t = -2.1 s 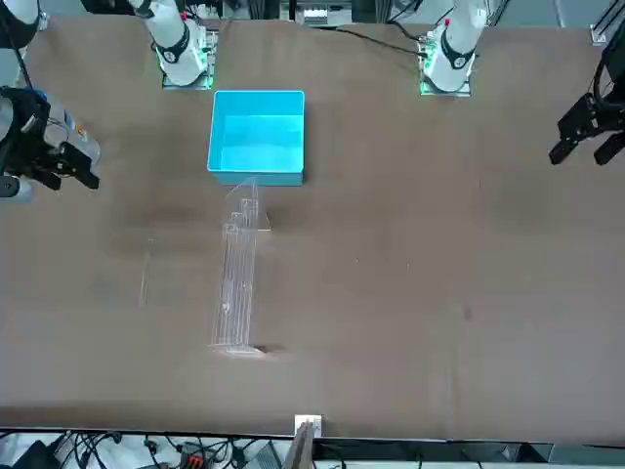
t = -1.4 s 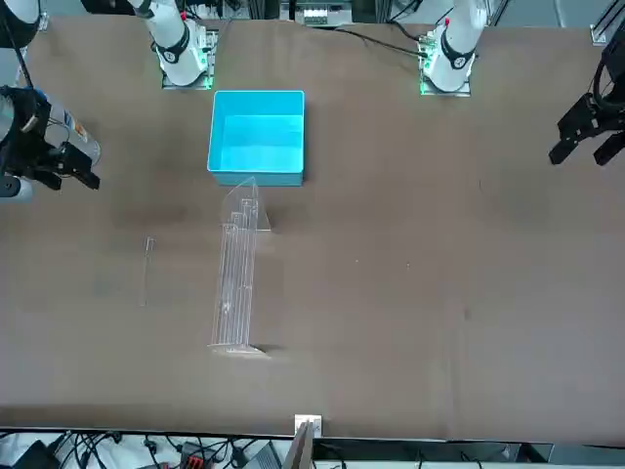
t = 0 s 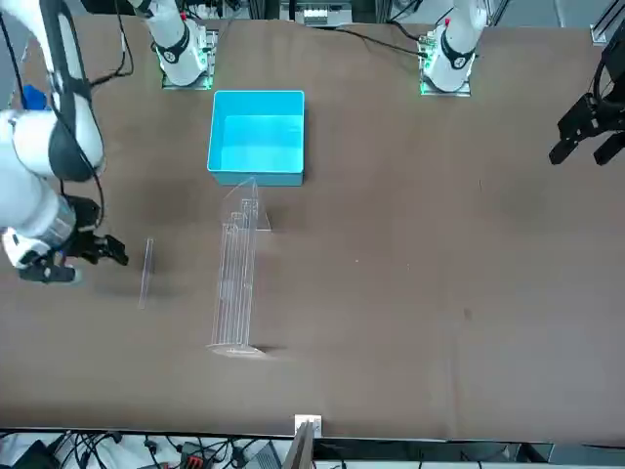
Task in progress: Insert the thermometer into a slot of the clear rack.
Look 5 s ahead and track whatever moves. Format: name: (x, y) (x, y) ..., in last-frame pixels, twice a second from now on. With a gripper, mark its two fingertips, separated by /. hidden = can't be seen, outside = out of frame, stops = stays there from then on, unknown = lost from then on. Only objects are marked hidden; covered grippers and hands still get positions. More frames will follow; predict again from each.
clear glass thermometer tube: (146, 273) (146, 273) (146, 273) (146, 273) (146, 273) (146, 273) (146, 273) (147, 275) (143, 266) (146, 256) (169, 251)
left gripper: (126, 263)/(95, 263) (145, 272)/(117, 271) (153, 276)/(129, 274) (154, 278)/(131, 277) (155, 278)/(134, 277) (155, 278)/(137, 277) (153, 278)/(143, 277) (152, 280)/(144, 279) (150, 272)/(140, 271) (154, 263)/(143, 262) (175, 259)/(165, 258)

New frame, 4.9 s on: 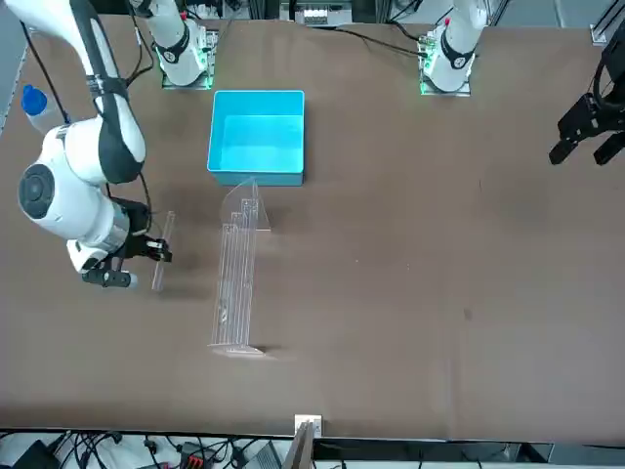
clear glass thermometer tube: (164, 251) (183, 250) (197, 261) (216, 267) (219, 269) (222, 271) (224, 272) stops
left gripper: (171, 259)/(160, 258) (188, 259)/(179, 257) (203, 271)/(193, 268) (222, 275)/(213, 273) (225, 276)/(216, 274) (228, 277)/(219, 276) (230, 277)/(221, 276) (231, 277)/(222, 276) (231, 277)/(223, 276) stops

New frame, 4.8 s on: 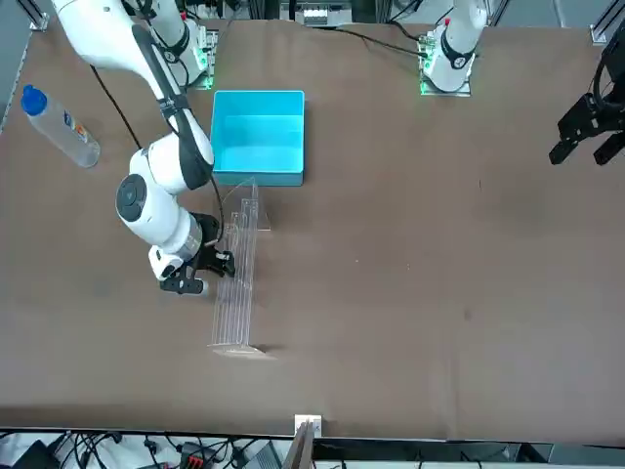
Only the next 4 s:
left gripper: (234, 275)/(225, 274) (236, 273)/(215, 274) (213, 277)/(185, 274) (177, 256)/(146, 258) (148, 235)/(114, 239) (116, 202)/(78, 206) (101, 178)/(61, 182) (101, 169)/(61, 173) (100, 167)/(60, 172)

